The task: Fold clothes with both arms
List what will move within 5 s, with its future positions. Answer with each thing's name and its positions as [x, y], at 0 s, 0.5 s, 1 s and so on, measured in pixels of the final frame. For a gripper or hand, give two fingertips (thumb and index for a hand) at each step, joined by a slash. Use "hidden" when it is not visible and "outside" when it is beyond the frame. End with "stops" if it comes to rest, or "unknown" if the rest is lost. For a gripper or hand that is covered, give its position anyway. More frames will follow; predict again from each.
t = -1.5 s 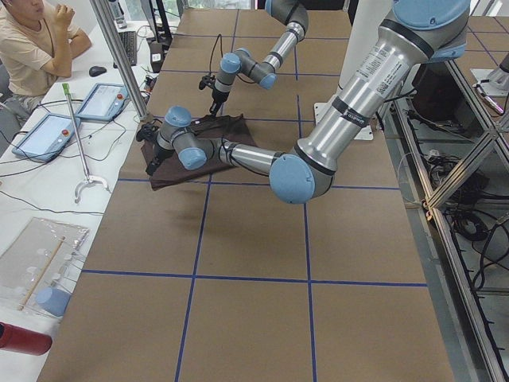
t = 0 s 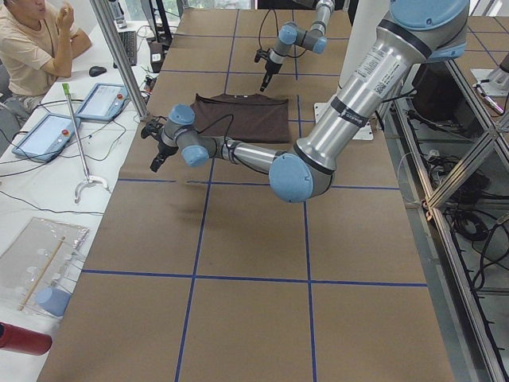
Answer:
hand on the left: [62, 7]/[66, 2] [68, 10]/[70, 5] [74, 14]/[75, 7] [74, 15]/[77, 10] [72, 17]/[79, 12] [67, 14]/[73, 10] [62, 12]/[66, 7] [61, 12]/[64, 7] [63, 14]/[68, 10] [65, 15]/[71, 11] [66, 13]/[73, 8]
robot's left gripper: [155, 171]/[166, 157] [155, 171]/[167, 157] [155, 172]/[167, 158] [156, 172]/[167, 159] [156, 174]/[167, 160] [156, 174]/[168, 160] [158, 174]/[169, 160] [159, 173]/[170, 160] [179, 160]/[188, 144] [235, 146]/[237, 128] [272, 140]/[269, 126]
robot's right gripper: [261, 91]/[262, 91] [269, 98]/[270, 89] [282, 103]/[279, 94] [284, 102]/[282, 99] [285, 102]/[283, 99] [284, 100]/[284, 100] [284, 95]/[284, 95] [286, 96]/[286, 95] [281, 93]/[281, 87] [272, 86]/[274, 80] [270, 85]/[272, 79]

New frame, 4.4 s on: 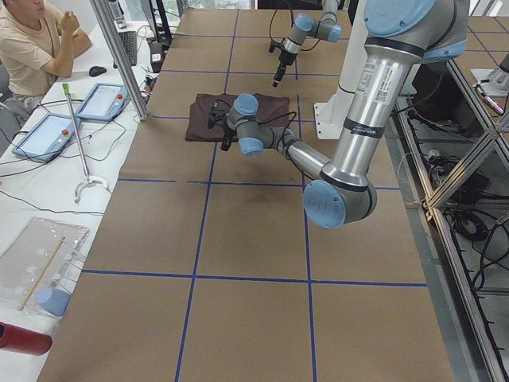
hand on the left: [65, 15]/[71, 11] [66, 14]/[73, 9] [67, 13]/[75, 7] [69, 13]/[76, 7] [71, 16]/[78, 11] [73, 18]/[80, 14] [79, 21]/[87, 18] [86, 24]/[94, 21] [87, 23]/[95, 21] [76, 18]/[82, 13] [65, 12]/[69, 6]
hand on the right: outside outside outside outside outside [70, 19]/[78, 16] [75, 22]/[84, 19] [82, 26]/[91, 22] [86, 28]/[95, 25] outside outside
robot's left gripper: [221, 148]/[225, 131] [264, 141]/[262, 127] [282, 140]/[279, 131] [283, 142]/[281, 133] [285, 142]/[283, 133] [286, 141]/[284, 133] [290, 140]/[288, 134] [289, 136]/[289, 135] stops
robot's right gripper: [274, 87]/[275, 81] [271, 85]/[272, 79] [270, 85]/[272, 79] [270, 85]/[272, 79] [270, 85]/[272, 79] [270, 85]/[272, 79] [270, 85]/[272, 79] [270, 86]/[272, 80] [269, 88]/[274, 83] [274, 96]/[280, 90] [279, 103]/[284, 97]

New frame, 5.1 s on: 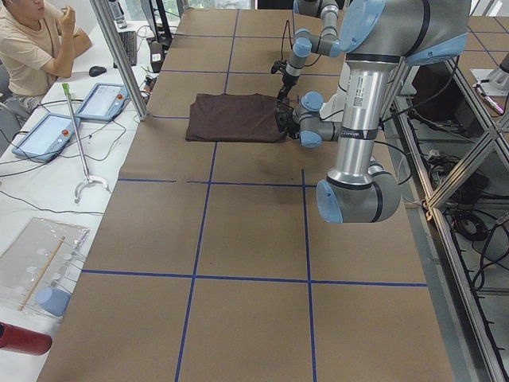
dark brown shirt: [239, 119] [239, 119] [239, 119] [239, 119] [239, 119] [241, 118] [251, 116] [259, 116] [254, 117] [249, 119] [248, 120]
hand on the left: [64, 11]/[68, 6] [78, 20]/[84, 16] [90, 28]/[98, 25] [86, 24]/[94, 22] [82, 20]/[90, 18] [77, 17]/[84, 14] [76, 16]/[78, 11] [77, 15]/[78, 9] [77, 15]/[83, 10] [76, 15]/[85, 11] [69, 14]/[77, 12]
hand on the right: outside outside [86, 29]/[94, 25] [81, 25]/[90, 21] [76, 21]/[85, 17] [71, 19]/[79, 15] [69, 18]/[77, 15] [69, 18]/[78, 15] [69, 18]/[77, 14] [68, 17]/[76, 13] [64, 15]/[72, 12]
robot's left gripper: [287, 133]/[286, 133] [287, 133]/[286, 133] [287, 133]/[286, 133] [287, 133]/[287, 133] [287, 133]/[287, 133] [288, 127]/[288, 126] [299, 102]/[298, 101] [296, 98]/[296, 97] [262, 104]/[262, 103] [244, 113]/[243, 112] [235, 126]/[234, 125]
robot's right gripper: [279, 104]/[284, 97] [279, 107]/[284, 100] [278, 109]/[283, 103] [278, 108]/[283, 104] [278, 106]/[280, 105] [279, 101]/[280, 101] [292, 84]/[292, 83] [290, 80]/[291, 79] [266, 82]/[267, 81] [250, 92]/[251, 92] [243, 100]/[243, 100]

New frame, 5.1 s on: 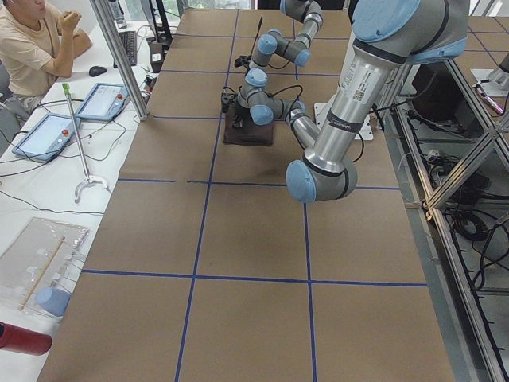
hand on the left: [68, 14]/[76, 12] [65, 12]/[73, 10] [63, 10]/[70, 9] [64, 10]/[70, 7] [67, 11]/[71, 5] [66, 10]/[68, 4] [62, 8]/[63, 3] [59, 8]/[62, 4] [58, 9]/[63, 7] [56, 10]/[64, 9] [62, 12]/[66, 9]
robot's left gripper: [234, 127]/[234, 127] [233, 131]/[233, 131] [233, 131]/[233, 130] [232, 135]/[233, 125] [231, 137]/[233, 121] [231, 137]/[233, 121] [231, 137]/[233, 121] [231, 140]/[233, 125] [227, 144]/[228, 130] [212, 156]/[215, 142] [198, 161]/[203, 148]
robot's right gripper: [242, 100]/[243, 100] [240, 102]/[241, 101] [237, 102]/[238, 102] [235, 104]/[240, 99] [241, 109]/[247, 100] [236, 110]/[240, 99] [225, 104]/[229, 92] [213, 91]/[218, 80] [212, 87]/[216, 77] stops

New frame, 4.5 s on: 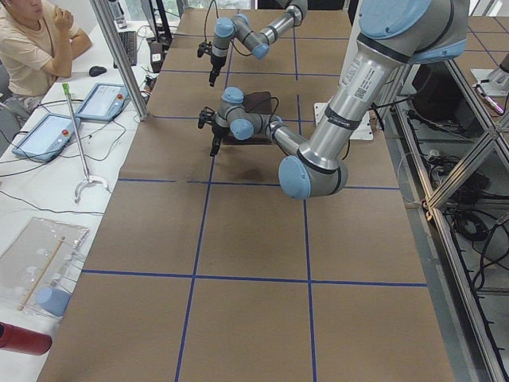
hand on the left: [56, 10]/[64, 10] [62, 12]/[67, 9] [61, 10]/[65, 5] [69, 13]/[75, 9] [70, 16]/[77, 13] [54, 11]/[58, 7] [41, 15]/[45, 11] [36, 42]/[48, 43] [30, 54]/[44, 57] [22, 57]/[35, 58] [17, 60]/[30, 59]
hand on the right: outside outside outside outside [63, 16]/[67, 13] [53, 12]/[53, 8] [46, 17]/[43, 14] [47, 46]/[42, 51] [48, 56]/[43, 64] [49, 55]/[44, 63] [49, 55]/[46, 62]
robot's left gripper: [212, 156]/[215, 143] [198, 161]/[203, 148] [202, 156]/[211, 141] [203, 194]/[217, 176] [215, 251]/[224, 227] [242, 284]/[246, 254] [245, 282]/[248, 252] [235, 285]/[242, 255] stops
robot's right gripper: [212, 87]/[217, 77] [212, 85]/[217, 75] [218, 54]/[220, 45] [233, 19]/[232, 11] [255, 11]/[255, 3] [266, 7]/[267, 1] [267, 7]/[269, 1] [267, 7]/[269, 1] [267, 7]/[269, 0] [265, 7]/outside [264, 7]/outside

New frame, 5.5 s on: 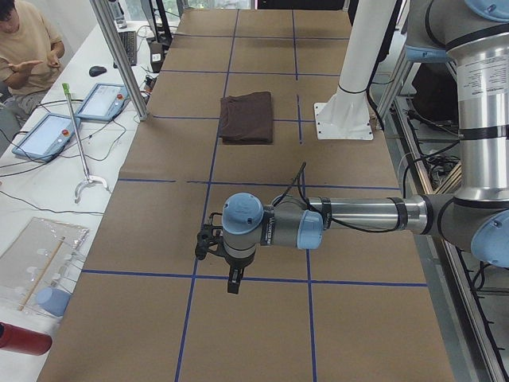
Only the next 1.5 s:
hand on the left: [25, 63]/[42, 61] [23, 62]/[40, 54] [30, 53]/[46, 49] [40, 44]/[53, 44]
hand on the right: [50, 55]/[49, 63] [50, 53]/[51, 61] [52, 49]/[49, 55] [54, 44]/[45, 48]

